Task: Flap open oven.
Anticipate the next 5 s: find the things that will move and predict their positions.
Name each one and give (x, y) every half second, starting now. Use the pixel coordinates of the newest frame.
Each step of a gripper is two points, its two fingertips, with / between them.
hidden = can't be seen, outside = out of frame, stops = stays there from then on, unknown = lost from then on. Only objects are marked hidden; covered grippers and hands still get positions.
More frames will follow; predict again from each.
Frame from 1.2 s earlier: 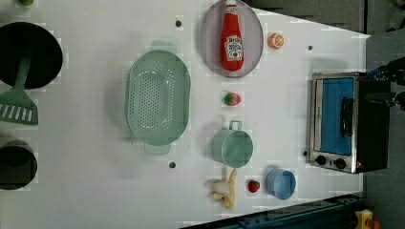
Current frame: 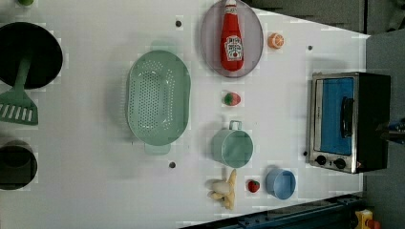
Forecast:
blue oven door with black handle: (337, 116) (337, 116) (337, 116) (337, 116) (337, 116) (337, 116) (336, 116) (329, 116) (317, 116) (307, 115) (304, 115)
robot gripper: (377, 132)/(376, 128) (382, 131)/(381, 127) (379, 129)/(379, 126) (365, 127)/(365, 124) (352, 124)/(352, 121) (347, 123)/(347, 120) (342, 121)/(342, 119) (324, 119)/(324, 117) (299, 119)/(299, 117) (277, 121)/(277, 118) (273, 111)/(273, 108)

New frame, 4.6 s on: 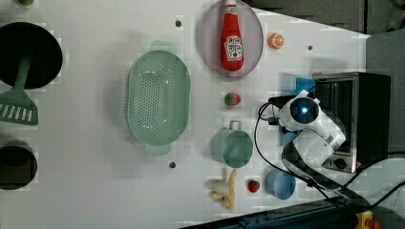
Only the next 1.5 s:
robot gripper: (271, 121)/(271, 119) (276, 107)/(276, 105) (318, 98)/(318, 96) (372, 110)/(372, 107)

